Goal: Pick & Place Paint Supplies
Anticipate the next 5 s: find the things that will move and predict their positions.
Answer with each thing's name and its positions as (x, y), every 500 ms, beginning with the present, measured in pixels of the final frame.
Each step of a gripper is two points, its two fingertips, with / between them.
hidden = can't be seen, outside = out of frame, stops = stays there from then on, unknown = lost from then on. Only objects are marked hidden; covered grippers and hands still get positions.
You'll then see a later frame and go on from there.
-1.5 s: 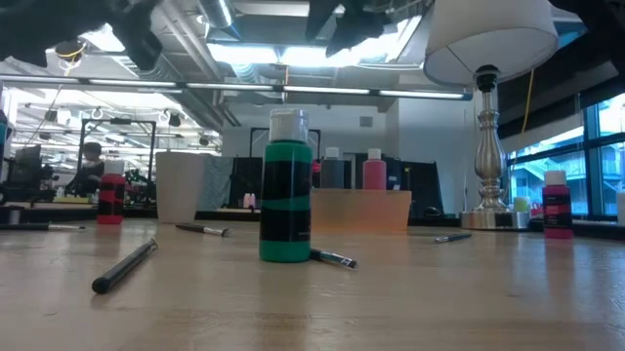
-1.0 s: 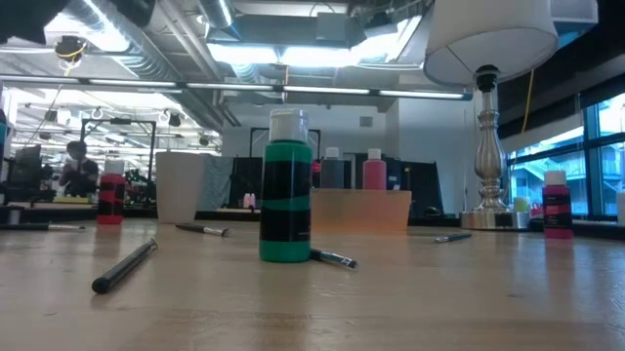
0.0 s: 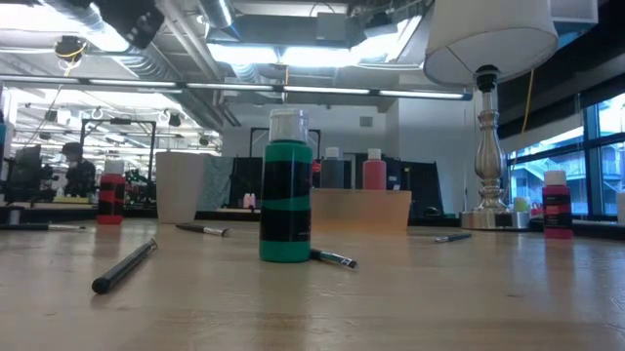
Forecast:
black paintbrush with silver ferrule: (203, 230) (203, 230) (203, 230) (203, 230) (203, 230) (203, 230) (203, 230) (203, 230) (201, 230) (196, 230) (170, 224)
robot's left gripper: (150, 4)/outside (191, 7)/outside (218, 51)/(198, 35) (228, 130)/(200, 127) (234, 196)/(206, 201) (236, 205)/(207, 212) (234, 206)/(206, 212) (225, 237)/(196, 244) (221, 238)/(196, 244) (212, 242)/(200, 244) (203, 247)/(202, 247)

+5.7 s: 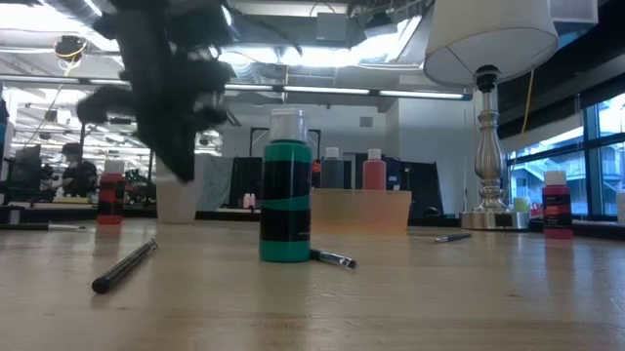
black paintbrush with silver ferrule: (149, 184) (145, 131) (190, 49) (190, 37) (192, 33) (196, 26) (212, 11) (225, 3) (228, 1) (232, 4) (238, 6)
robot's left gripper: (188, 179)/(188, 179) (196, 114)/(196, 114) (235, 19)/(235, 19) (232, 2)/(232, 2) (233, 9)/(233, 9) outside outside outside outside outside outside

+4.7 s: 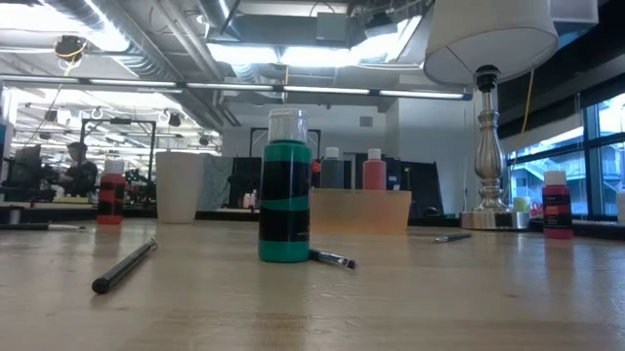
black paintbrush with silver ferrule: (234, 7) (240, 6) (239, 5) (236, 9) (234, 11) (233, 10) (233, 4) hidden hidden (193, 62) (188, 95)
robot's left gripper: outside outside outside outside outside outside outside outside outside (204, 30)/(204, 30) (195, 67)/(195, 67)

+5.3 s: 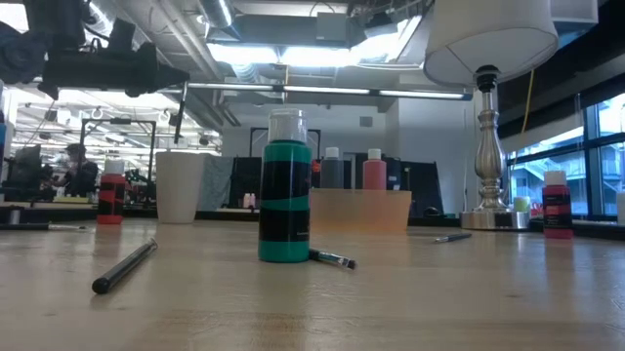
black paintbrush with silver ferrule: (181, 111) (183, 129) (187, 137) hidden hidden hidden hidden hidden hidden hidden hidden
robot's left gripper: (189, 77)/(189, 77) (195, 93)/(195, 93) (196, 106)/(197, 105) (197, 96)/(200, 93) (200, 69)/(199, 63) (196, 10)/(191, 0) outside outside outside outside outside

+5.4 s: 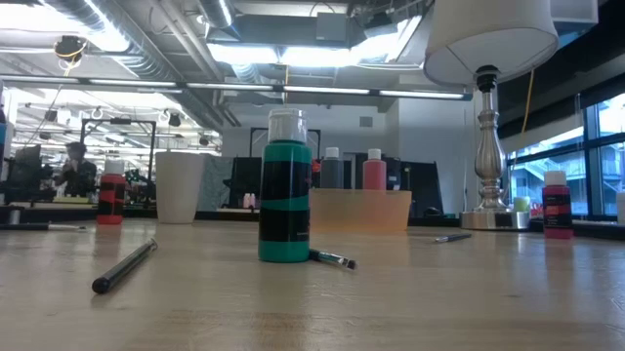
robot's left gripper: outside outside (146, 51)/(159, 39) (111, 97)/(123, 91) (101, 128)/(117, 127) (108, 153)/(122, 154) (102, 157)/(116, 158) (106, 174)/(121, 175) (108, 174)/(123, 175) (107, 176)/(122, 177) (107, 183)/(121, 184)

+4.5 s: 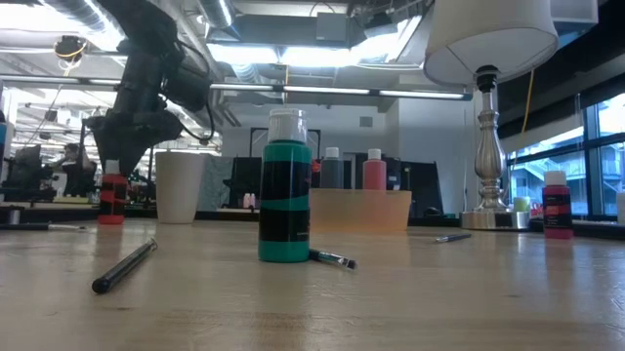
red paint bottle with white cap: (113, 194) (115, 194) (115, 194) (115, 194) (116, 194) (111, 169) (143, 121) (200, 63) hidden hidden hidden
robot's left gripper: (107, 176)/(122, 177) (107, 183)/(121, 184) (111, 183)/(125, 185) (114, 186)/(126, 187) (112, 194)/(121, 195) (115, 183)/(125, 182) (114, 111)/(124, 106) (191, 57)/(200, 50) (266, 93)/(273, 87) (281, 143)/(286, 141) (292, 146)/(294, 144)

